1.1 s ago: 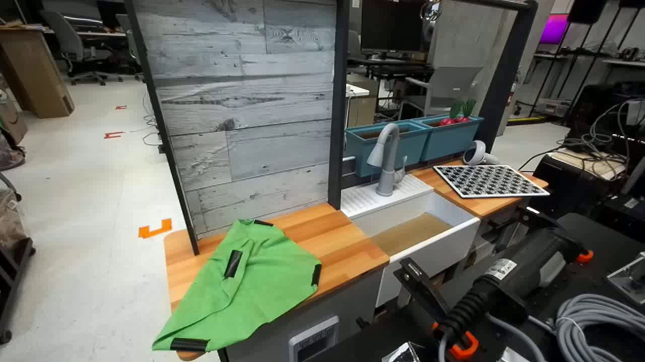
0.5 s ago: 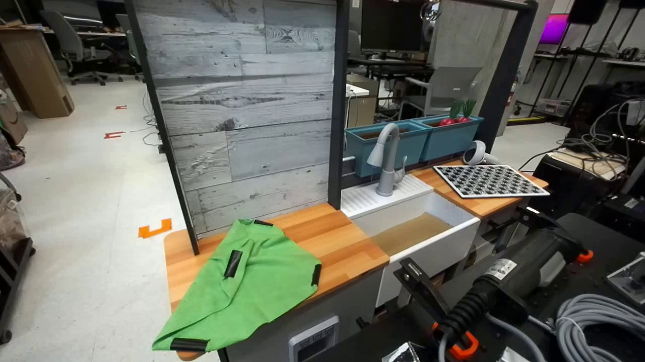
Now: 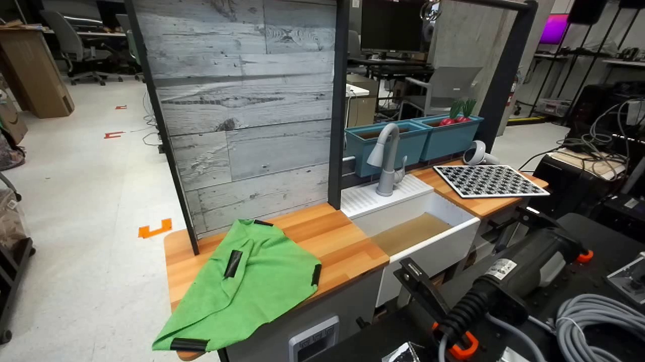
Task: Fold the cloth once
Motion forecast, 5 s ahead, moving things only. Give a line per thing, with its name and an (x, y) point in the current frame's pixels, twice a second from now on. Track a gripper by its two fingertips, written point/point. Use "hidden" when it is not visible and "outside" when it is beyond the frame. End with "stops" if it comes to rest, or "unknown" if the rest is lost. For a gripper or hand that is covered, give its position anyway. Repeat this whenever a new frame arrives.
gripper: (634, 4)/(586, 20) (634, 4)/(586, 20) (633, 4)/(585, 20) (536, 46)/(480, 53) (430, 133)/(376, 137) (373, 201)/(324, 201) (339, 250)/(293, 250) (331, 264)/(287, 264) (331, 265)/(287, 265) (340, 261)/(298, 261) (335, 261)/(315, 261)

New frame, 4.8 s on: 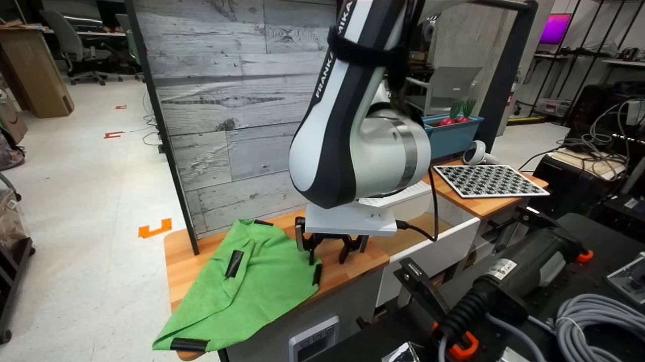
green cloth with black tape: (242, 288) (253, 287) (257, 285) (260, 281) (255, 281) (247, 280) (245, 282) (246, 285) stops
gripper: (341, 262)/(312, 262) (326, 261)/(321, 261) (325, 252)/(320, 252) (319, 223)/(314, 222) (289, 215)/(284, 215) (251, 207)/(246, 206) (240, 221)/(235, 221) (237, 238)/(232, 238) (246, 244)/(223, 244) (255, 233)/(208, 232) (258, 208)/(207, 208)

